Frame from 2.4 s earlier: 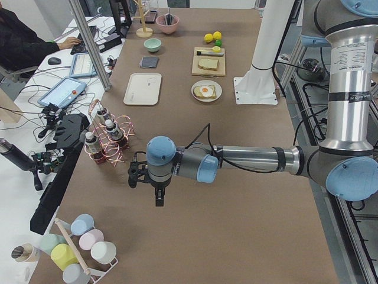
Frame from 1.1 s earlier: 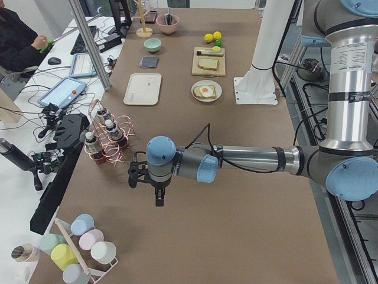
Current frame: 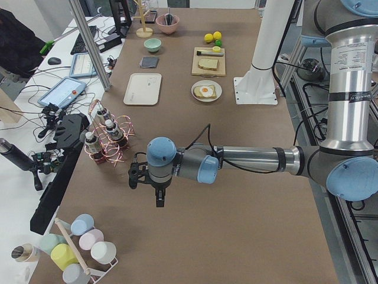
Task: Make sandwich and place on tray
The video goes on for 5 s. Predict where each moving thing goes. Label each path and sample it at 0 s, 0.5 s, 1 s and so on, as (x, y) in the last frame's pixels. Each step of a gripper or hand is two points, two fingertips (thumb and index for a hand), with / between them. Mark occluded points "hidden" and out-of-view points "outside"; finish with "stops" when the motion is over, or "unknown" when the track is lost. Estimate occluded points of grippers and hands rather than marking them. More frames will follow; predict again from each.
robot's left gripper: (160, 202)/(161, 181) (160, 202)/(161, 181) (160, 202)/(161, 181) (160, 203)/(160, 181) (161, 202)/(162, 180) (156, 188)/(158, 167) (151, 173)/(157, 154) (151, 163)/(157, 145) (158, 141)/(163, 125) (164, 134)/(167, 118) (165, 131)/(168, 116)
robot's right gripper: outside outside outside outside outside outside (189, 4)/(188, 1) (184, 12)/(182, 9) (182, 17)/(181, 14) (182, 30)/(182, 28) (190, 40)/(189, 38)

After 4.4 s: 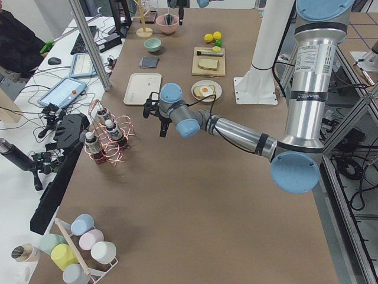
robot's right gripper: (182, 28)/(182, 26) (189, 39)/(188, 37) (196, 47)/(195, 44) (201, 53)/(201, 50) (206, 58)/(205, 54) (209, 60)/(208, 56) (211, 62)/(210, 58) (212, 62)/(211, 59) (211, 61)/(210, 60) (209, 58)/(209, 58) (206, 55)/(206, 55)

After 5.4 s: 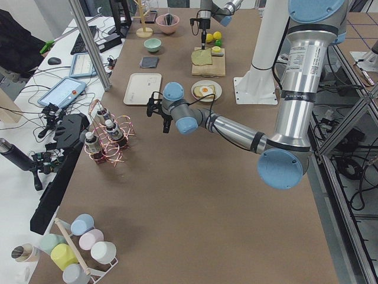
plain bread slice: (201, 57) (203, 64) (205, 70) (207, 77) (204, 82) (202, 86) (203, 87) stops
robot's right gripper: (204, 50)/(204, 50) (202, 54)/(202, 54) (208, 64)/(208, 64) (210, 70)/(210, 70) (206, 76)/(206, 76) (204, 78)/(204, 79) (206, 80)/(206, 80) (208, 81)/(208, 81) (208, 78)/(208, 80) (204, 69)/(205, 73) (191, 57)/(193, 59)

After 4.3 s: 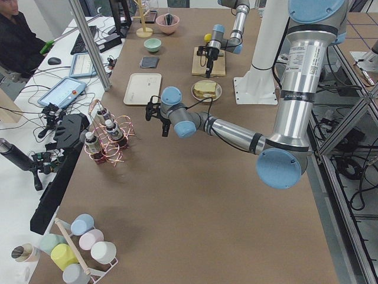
plain bread slice: (205, 88) (205, 88) (205, 88) (205, 88) (205, 88) (205, 88) (205, 88) (205, 88) (205, 88) (200, 87) (189, 83)
round white plate: (207, 91) (207, 91) (207, 91) (207, 91) (207, 91) (207, 91) (207, 91) (207, 91) (207, 91) (203, 90) (195, 86)
bread slice with fried egg: (205, 92) (205, 92) (205, 92) (205, 92) (205, 92) (205, 92) (205, 92) (205, 92) (205, 92) (201, 90) (193, 87)
robot's left gripper: (165, 134)/(167, 121) (165, 133)/(166, 118) (170, 127)/(171, 112) (181, 119)/(181, 104) (194, 109)/(193, 95) (203, 103)/(202, 93) (205, 102)/(204, 96) (206, 102)/(205, 96) (205, 104)/(205, 99) (205, 101)/(205, 100) (202, 98)/(202, 98)
robot's right gripper: (206, 74)/(207, 77) (197, 62)/(199, 65) (186, 51)/(187, 53) (183, 42)/(185, 43) (183, 38)/(185, 39) stops

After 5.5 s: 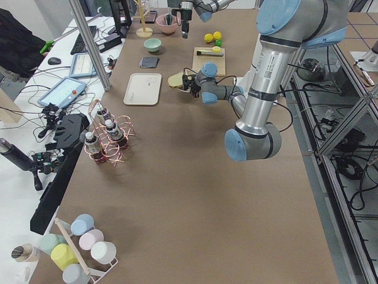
plain bread slice: (178, 80) (162, 78) (146, 78) (138, 82) (135, 85) stops
round white plate: (186, 82) (170, 80) (154, 80) (146, 84) (144, 87) stops
bread slice with fried egg: (184, 83) (169, 81) (153, 81) (145, 84) (143, 87) stops
robot's left gripper: (190, 92)/(190, 92) (172, 90)/(172, 89) (156, 91)/(156, 91) (151, 95)/(151, 95) (149, 97)/(149, 97) (149, 99)/(148, 97) (148, 100)/(146, 90) (146, 96)/(143, 85) (149, 99)/(147, 86) (149, 105)/(149, 92) (145, 132)/(149, 117)
robot's right gripper: (184, 38)/(186, 39) (184, 38)/(186, 39) (184, 38)/(187, 39) (184, 39)/(186, 39) (184, 39)/(186, 39) (184, 39)/(186, 39) (184, 39)/(186, 39) (184, 39)/(186, 39) (181, 34)/(183, 35) (179, 32)/(181, 31) (181, 23)/(181, 20)

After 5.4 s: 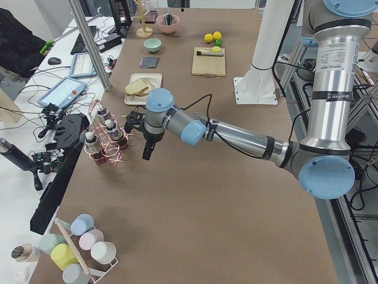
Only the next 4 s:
hand on the right: outside outside outside outside outside (47, 43)/(52, 41) (54, 40)/(60, 39) (63, 38)/(71, 36) (69, 36)/(78, 34)
robot's left gripper: (147, 157)/(153, 140) (156, 190)/(161, 170) (156, 201)/(160, 180) (155, 199)/(160, 178) (155, 201)/(160, 179) (155, 201)/(160, 179) (154, 200)/(159, 179) (152, 198)/(157, 177) (146, 196)/(152, 175)
robot's right gripper: (183, 13)/(183, 8) outside outside stops

